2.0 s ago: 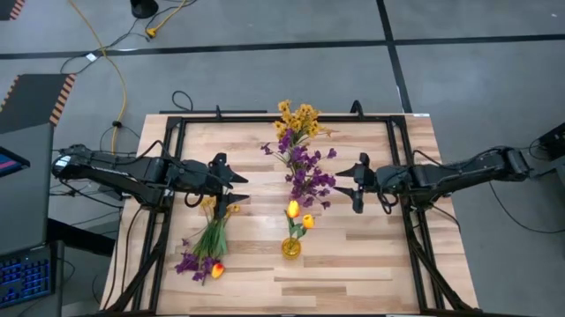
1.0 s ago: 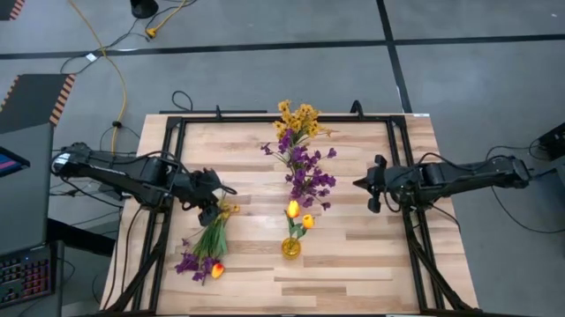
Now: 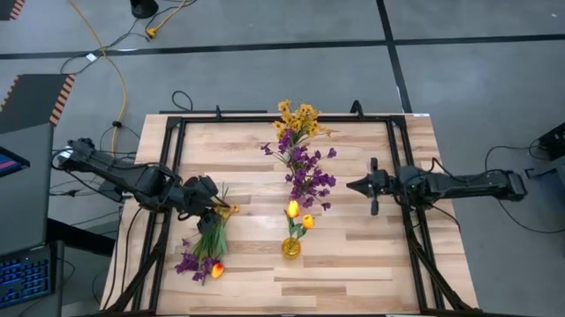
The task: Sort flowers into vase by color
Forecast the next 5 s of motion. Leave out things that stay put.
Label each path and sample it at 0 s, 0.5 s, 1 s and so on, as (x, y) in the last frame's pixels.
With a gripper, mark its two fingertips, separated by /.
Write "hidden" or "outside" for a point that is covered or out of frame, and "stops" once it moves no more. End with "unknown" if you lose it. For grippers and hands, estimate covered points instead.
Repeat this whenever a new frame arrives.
purple flower bunch: (201, 251) (201, 251) (201, 251) (200, 250) (196, 247) (190, 243) (183, 238) (190, 231) (204, 222) (218, 213) (226, 210)
orange tulip: (219, 247) (219, 247) (219, 247) (219, 247) (221, 246) (225, 246) (230, 246) stops
robot's left gripper: (216, 206)/(221, 216) (215, 220)/(221, 231) (207, 229)/(214, 240) (205, 228)/(212, 239) (207, 233)/(208, 234) (204, 231)/(204, 231) (197, 225)/(197, 225) (203, 226)/(203, 226) (214, 224)/(214, 224) (228, 217)/(228, 217) (232, 220)/(232, 220)

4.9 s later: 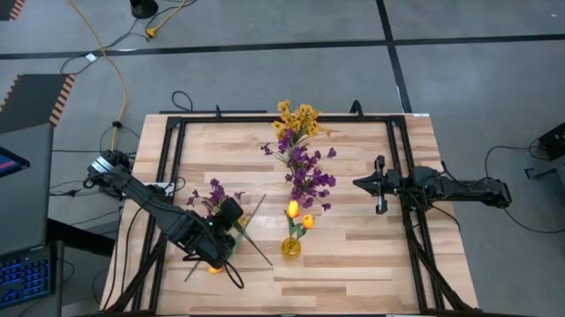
robot's left gripper: (232, 221)/(232, 221) (236, 218)/(236, 218) (237, 215)/(237, 215) (241, 213)/(237, 219) (240, 217)/(243, 224) (239, 230)/(246, 230) (241, 234)/(248, 233) (241, 236)/(248, 235) (241, 231)/(248, 229) (239, 226)/(246, 224) (240, 222)/(247, 220)

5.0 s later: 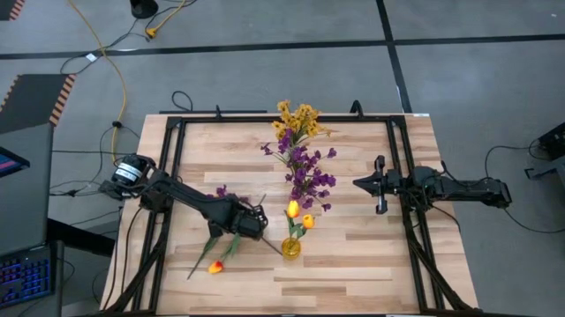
purple flower bunch: (233, 212) (236, 210) (238, 209) (237, 192) (236, 175) (233, 159) (227, 148) (220, 140) (213, 132) (210, 135) (210, 154)
yellow flower bunch: (222, 226) (222, 221) (222, 217) (223, 216) (224, 216) (225, 213) (227, 207) (229, 203) stops
robot's left gripper: (240, 222)/(247, 220) (241, 222)/(244, 221) (242, 222)/(242, 222) (238, 215)/(238, 215) (236, 197)/(236, 197) (232, 177)/(232, 177) (226, 168)/(226, 168) (217, 163)/(217, 163) (210, 157)/(210, 157) (211, 153)/(211, 153) (211, 175)/(211, 175)

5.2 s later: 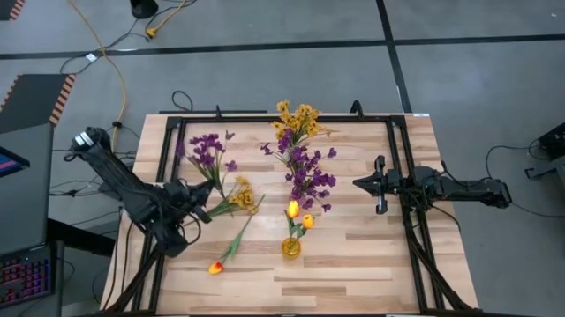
purple flower bunch: (210, 164) (225, 178) (235, 184) (243, 187) (250, 187) (248, 177) (260, 171) (275, 170) (280, 173) (284, 179) (287, 179)
robot's left gripper: (215, 181)/(215, 181) (229, 198)/(229, 198) (242, 204)/(242, 204) (259, 203)/(259, 203) (255, 192)/(255, 192) (260, 182)/(260, 182) (271, 179)/(271, 179) (283, 178)/(283, 178) (284, 181)/(284, 181) stops

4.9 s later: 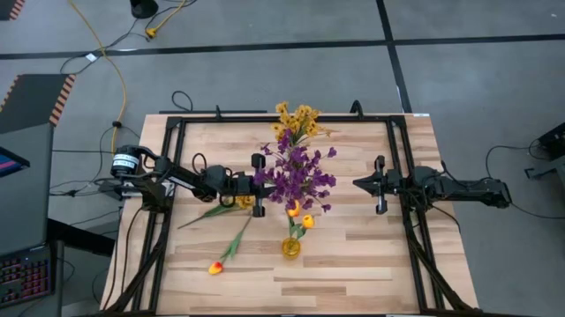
purple flower bunch: (287, 180) (287, 174) (287, 169) (286, 167) (285, 165) (287, 165) (290, 166) (290, 167) (288, 166) stops
robot's left gripper: (287, 185)/(287, 185) (287, 178)/(288, 180) (287, 176)/(288, 181) (287, 171)/(289, 182) (286, 170)/(288, 181) (288, 176)/(288, 176) (289, 179)/(289, 179) (289, 180)/(290, 181) (289, 176)/(290, 185) (284, 173)/(286, 186) (274, 170)/(276, 183)

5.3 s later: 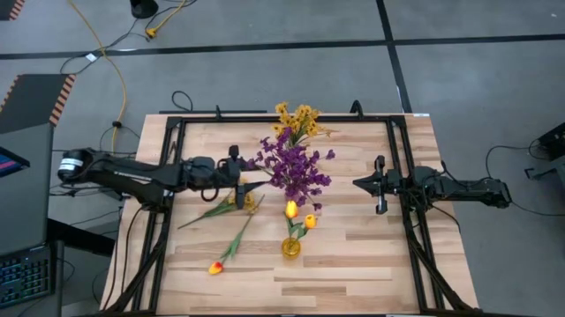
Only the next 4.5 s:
yellow flower bunch: (229, 203) (229, 203) (229, 203) (229, 203) (229, 203) (229, 203) (229, 203) (229, 201) (232, 194) (235, 188)
robot's left gripper: (265, 169)/(266, 181) (243, 174)/(246, 185) (224, 181)/(229, 193) (220, 192)/(225, 205) (222, 198)/(227, 211) (228, 198)/(233, 211) (229, 200)/(233, 210) (231, 202)/(232, 206) (237, 198)/(237, 198) (241, 176)/(241, 176)

